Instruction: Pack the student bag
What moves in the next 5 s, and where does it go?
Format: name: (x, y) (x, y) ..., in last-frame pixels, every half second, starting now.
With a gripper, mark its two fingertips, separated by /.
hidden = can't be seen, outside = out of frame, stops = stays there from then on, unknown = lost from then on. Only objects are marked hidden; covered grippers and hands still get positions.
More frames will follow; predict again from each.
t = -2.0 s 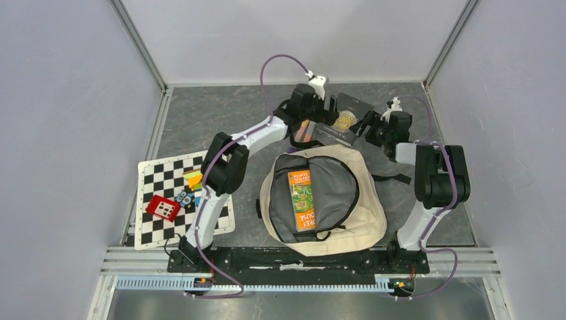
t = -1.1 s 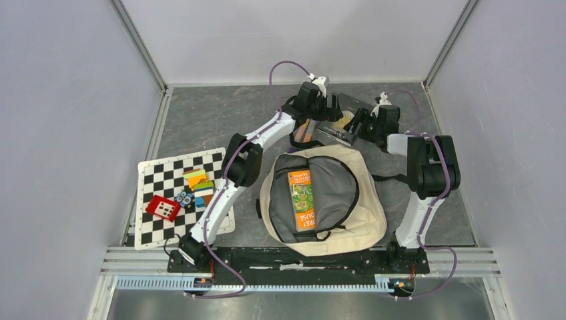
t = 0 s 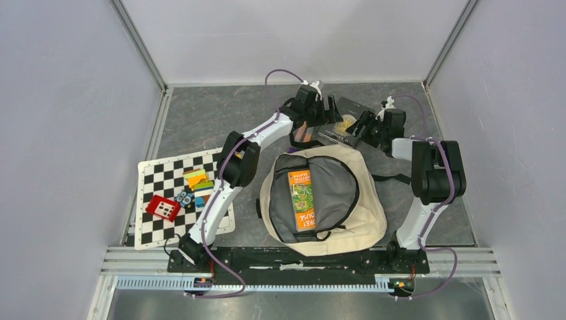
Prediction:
black book with gold emblem: (348, 122) (348, 123) (352, 125) (351, 126) (352, 125) (353, 121) (351, 120) (347, 131) (345, 141) (344, 137) (342, 126)
robot's left gripper: (326, 124)/(344, 121) (335, 111)/(352, 108) (337, 138)/(355, 136) (327, 124)/(344, 121) (324, 133)/(342, 130) (329, 127)/(346, 122) (331, 121)/(347, 116) (328, 147)/(346, 143) (327, 156)/(345, 154) (326, 156)/(344, 153) (314, 143)/(333, 144)
robot's right gripper: (346, 130)/(359, 136) (348, 129)/(360, 135) (344, 137)/(357, 142) (353, 143)/(368, 150) (350, 141)/(364, 149) (352, 135)/(362, 141) (356, 126)/(367, 132) (354, 147)/(366, 151) (349, 153)/(365, 159) (350, 148)/(358, 152) (361, 131)/(363, 131)

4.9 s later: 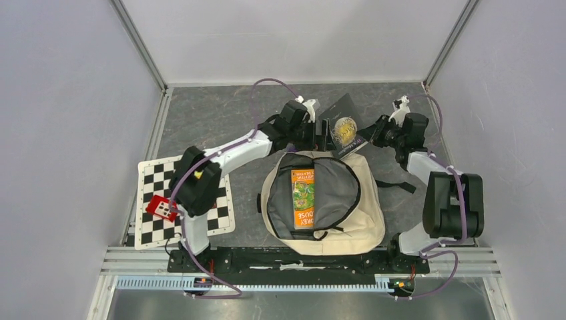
black book with gold emblem: (346, 126) (324, 124) (304, 129) (294, 136) (293, 144) (274, 168) (275, 184) (282, 191) (294, 194) (304, 197) (317, 191)
robot's left gripper: (316, 148)/(335, 149) (297, 145)/(314, 145) (286, 157)/(295, 158) (286, 151)/(290, 151) (285, 152)/(285, 152) (264, 178)/(266, 178) (267, 189)/(269, 189) (273, 193)/(275, 193) (284, 196)/(286, 196) (298, 203)/(299, 202) (313, 198)/(314, 198)
robot's right gripper: (359, 132)/(361, 133) (363, 116)/(366, 117) (327, 135)/(328, 134) (322, 135)/(323, 134) (321, 139)/(328, 135) (339, 166)/(361, 162) (345, 195)/(360, 193) (352, 179)/(352, 179) (349, 161)/(349, 161) (342, 154)/(342, 154) (339, 150)/(339, 150)

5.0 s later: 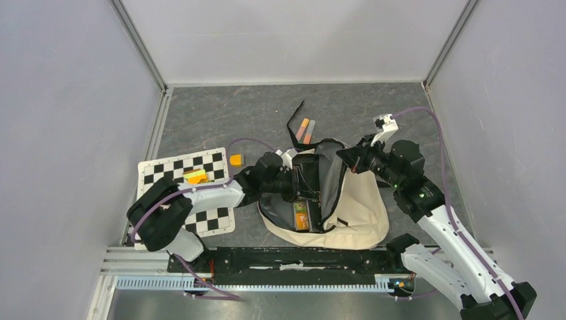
robot's left gripper: (315, 197)/(316, 197) (303, 187)/(320, 183) (251, 174)/(272, 169) (242, 184)/(264, 180) (229, 187)/(252, 187) (255, 191)/(274, 198) (308, 221)/(325, 241) (317, 227)/(330, 236) (325, 233)/(327, 234) (313, 226)/(313, 226) (311, 226)/(311, 226)
robot's right gripper: (339, 150)/(339, 150) (338, 152)/(338, 152) (329, 156)/(329, 156) (286, 182)/(287, 181) (252, 184)/(267, 168) (305, 155)/(328, 145) (341, 169)/(366, 165) (341, 169)/(366, 165) (341, 168)/(366, 165) (332, 177)/(354, 169) (314, 201)/(330, 193)

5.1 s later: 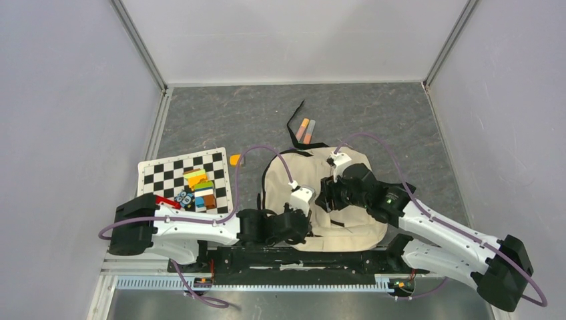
robot's left gripper: (311, 225)/(311, 225) (286, 201)/(286, 201) (264, 189)/(264, 189) (271, 185)/(271, 185) (274, 184)/(274, 184) (274, 184)/(274, 184) (273, 184)/(273, 184) (274, 174)/(274, 174) (273, 153)/(273, 153) (279, 155)/(279, 155) (280, 156)/(280, 156)
robot's right gripper: (316, 201)/(326, 196) (331, 190)/(331, 190) (331, 187)/(331, 187) (315, 185)/(332, 171) (285, 210)/(292, 195) (279, 206)/(283, 197) (276, 206)/(276, 206) (276, 225)/(276, 225) (284, 235)/(284, 235) (286, 221)/(293, 207) (284, 181)/(299, 164)

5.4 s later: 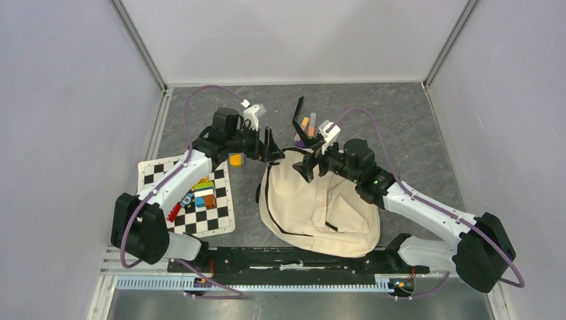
beige backpack: (319, 202) (319, 202) (319, 202) (319, 202) (319, 202) (318, 204) (316, 205) (316, 205) (315, 205) (311, 204) (303, 205)
robot's left gripper: (270, 151)/(284, 155) (246, 166)/(264, 166) (256, 179)/(267, 178) (261, 181)/(269, 179) (268, 180)/(268, 180) (258, 188)/(258, 188) (248, 194)/(260, 190) (263, 161)/(277, 160) (273, 168)/(273, 168) (258, 168)/(258, 168) (250, 169)/(252, 169)
robot's right gripper: (293, 165)/(309, 148) (280, 165)/(289, 150) (274, 168)/(280, 158) (272, 165)/(275, 160) (275, 155)/(275, 155) (287, 145)/(287, 145) (297, 155)/(297, 155) (294, 160)/(294, 160) (296, 157)/(296, 157) (308, 157)/(308, 157) (305, 159)/(306, 159)

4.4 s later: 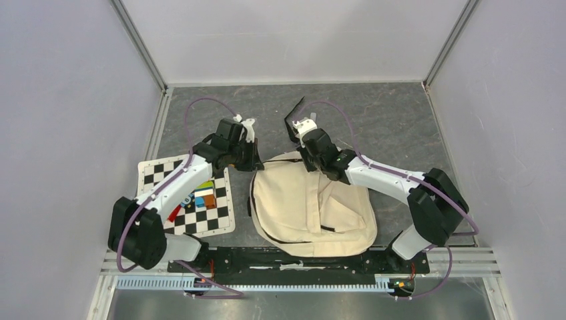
robot's left gripper: (262, 167)/(262, 167) (250, 169)/(250, 169) (244, 165)/(262, 170) (283, 195)/(300, 199) (297, 198)/(309, 200) (296, 198)/(307, 200) (290, 205)/(302, 209) (291, 209)/(302, 213) (288, 215)/(299, 220) (290, 221)/(298, 226) (284, 209)/(298, 216)
robot's right gripper: (308, 157)/(308, 157) (306, 158)/(306, 158) (309, 169)/(326, 152) (316, 210)/(324, 196) (314, 236)/(319, 225) (314, 230)/(314, 229) (314, 227)/(314, 226) (311, 228)/(312, 227) (311, 219)/(311, 219) (312, 193)/(312, 193) (316, 173)/(316, 173)

